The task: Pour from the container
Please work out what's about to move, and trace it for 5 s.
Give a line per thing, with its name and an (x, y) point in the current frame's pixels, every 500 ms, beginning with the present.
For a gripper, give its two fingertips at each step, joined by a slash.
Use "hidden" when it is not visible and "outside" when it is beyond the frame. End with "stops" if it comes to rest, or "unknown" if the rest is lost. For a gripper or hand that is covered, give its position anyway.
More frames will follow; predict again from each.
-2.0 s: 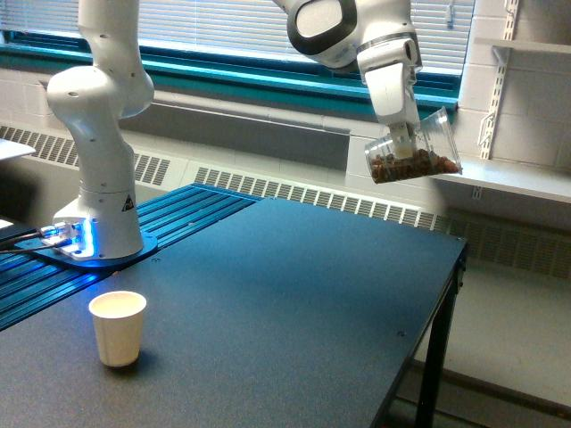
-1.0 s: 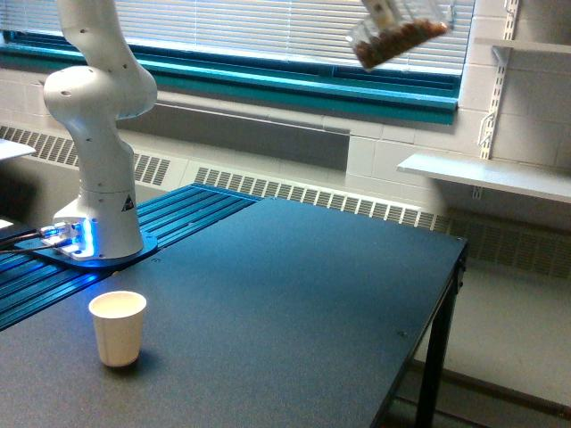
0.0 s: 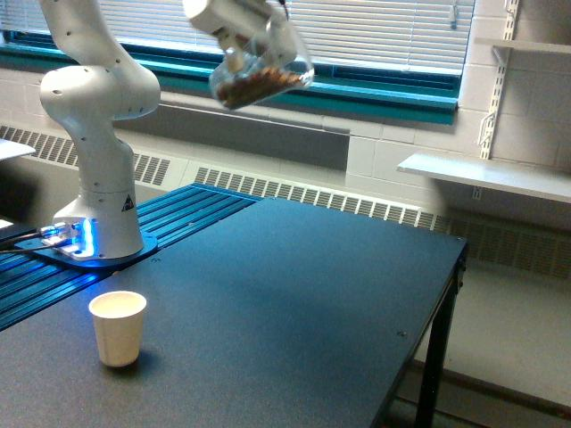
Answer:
clear plastic cup: (262, 70) (211, 106) (167, 144) (135, 169) (124, 190) (120, 209) (117, 226) (113, 241) (111, 252) (113, 259) (113, 264)
brown almonds: (257, 86) (204, 126) (164, 161) (136, 185) (126, 204) (120, 221) (117, 236) (114, 250) (112, 261) (113, 269) (114, 273)
gripper: (259, 76)/(262, 78) (205, 119)/(209, 120) (159, 155)/(163, 155) (125, 179)/(130, 179) (115, 194)/(120, 194) (108, 212)/(113, 212) (104, 227)/(109, 227) (107, 240)/(112, 240) (97, 250)/(103, 249) (101, 256)/(106, 256) (106, 261)/(110, 261)

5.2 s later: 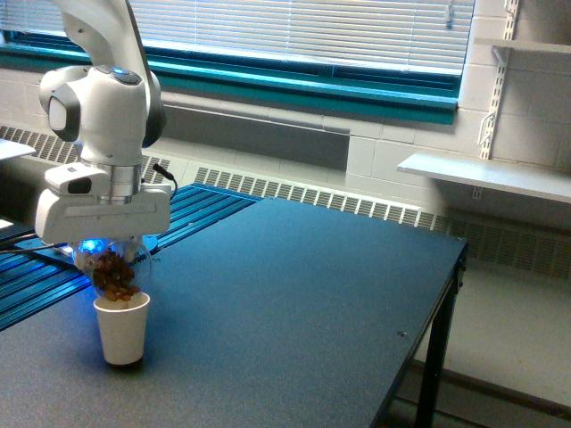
brown almonds: (114, 275) (115, 275) (115, 275) (115, 276) (116, 279) (116, 280) (116, 281) (118, 286) (121, 297) (124, 309) (127, 320)

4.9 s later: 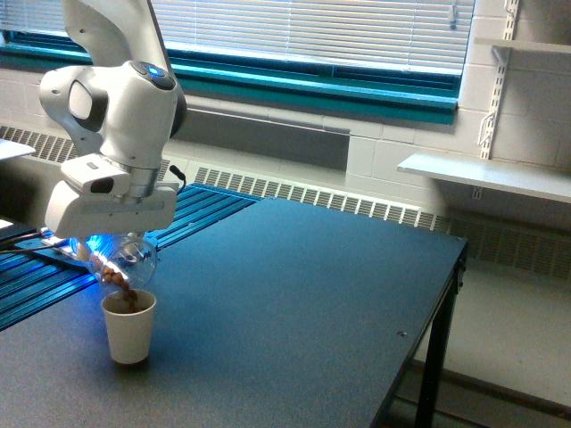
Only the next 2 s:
clear plastic cup: (119, 262) (117, 259) (113, 256) (114, 252) (102, 249)
brown almonds: (127, 317) (128, 330) stops
gripper: (103, 256)/(108, 256) (102, 253)/(106, 253) (98, 250)/(103, 249) (98, 246)/(103, 245) (82, 241)/(87, 241)

